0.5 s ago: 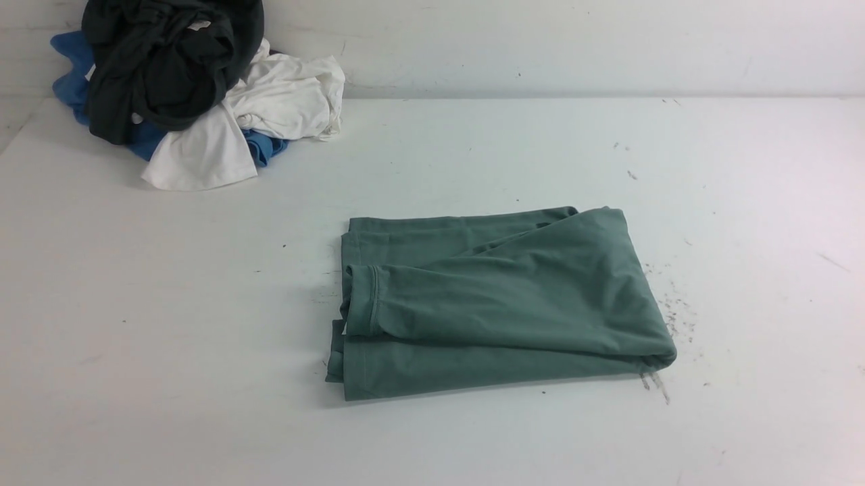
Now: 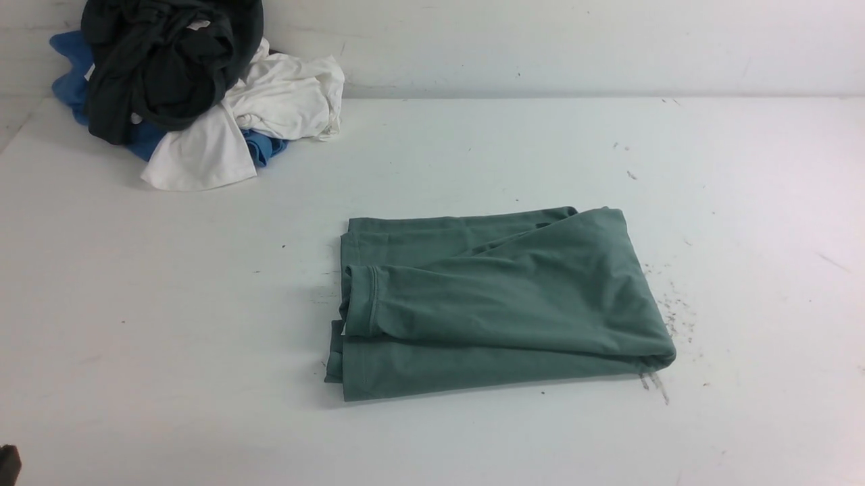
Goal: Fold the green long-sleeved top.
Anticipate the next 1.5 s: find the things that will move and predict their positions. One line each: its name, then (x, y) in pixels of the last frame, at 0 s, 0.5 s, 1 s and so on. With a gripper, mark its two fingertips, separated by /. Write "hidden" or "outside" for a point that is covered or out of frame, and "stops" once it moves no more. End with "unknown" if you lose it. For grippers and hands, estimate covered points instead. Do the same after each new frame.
robot's left gripper: (14, 458)/(14, 458) (22, 485)/(22, 485) stops

